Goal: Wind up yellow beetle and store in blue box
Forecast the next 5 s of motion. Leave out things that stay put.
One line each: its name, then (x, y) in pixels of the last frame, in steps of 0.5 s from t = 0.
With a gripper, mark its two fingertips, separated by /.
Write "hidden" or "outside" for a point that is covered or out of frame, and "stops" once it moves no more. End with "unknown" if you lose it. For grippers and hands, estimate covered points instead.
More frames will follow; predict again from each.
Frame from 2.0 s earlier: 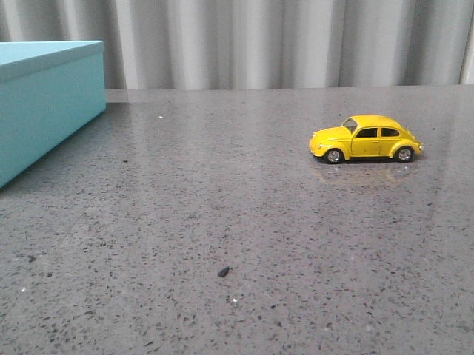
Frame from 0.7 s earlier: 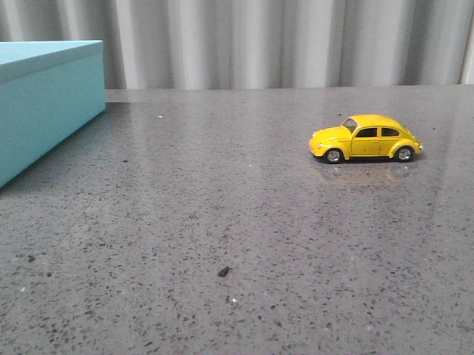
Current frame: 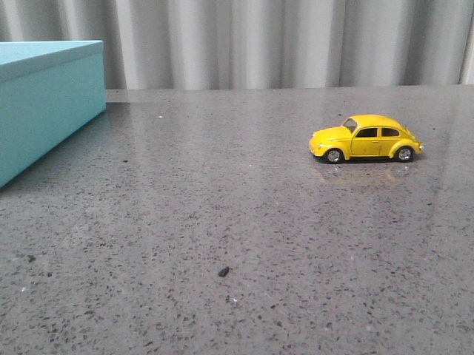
yellow toy beetle car: (366, 141) (366, 141) (366, 141) (366, 141) (366, 140) (368, 140) (374, 140) (414, 138) (435, 138) (370, 139) (181, 146)
robot's right gripper: outside (450, 62)/(450, 62) (375, 81)/(375, 81) (355, 98)/(355, 98) (350, 105)/(350, 105) (348, 113)/(348, 113) (359, 114)/(359, 114) (392, 117)/(392, 117) (428, 117)/(428, 117) (429, 42)/(429, 42) (429, 12)/(429, 12)

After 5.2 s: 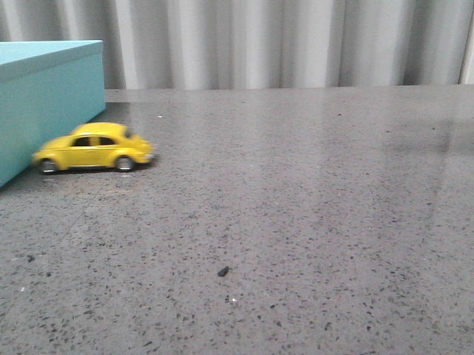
robot's left gripper: outside outside outside outside outside outside outside outside outside (86, 19)/(89, 32) (94, 47)/(87, 65)
robot's right gripper: (420, 9)/(420, 9) outside outside outside outside outside outside outside outside outside outside

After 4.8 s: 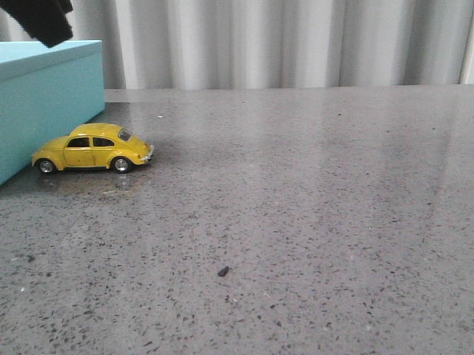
yellow toy beetle car: (93, 149) (93, 149) (93, 149) (93, 149) (93, 149) (93, 148) (93, 148) (107, 105) (91, 9) hidden hidden
robot's left gripper: (80, 28)/(81, 43) (108, 83)/(98, 104) (113, 121)/(103, 143) (115, 121)/(106, 145) (115, 120)/(106, 144) (113, 136)/(106, 154) (111, 149)/(103, 166) (118, 121)/(112, 133) outside/(142, 6) outside outside

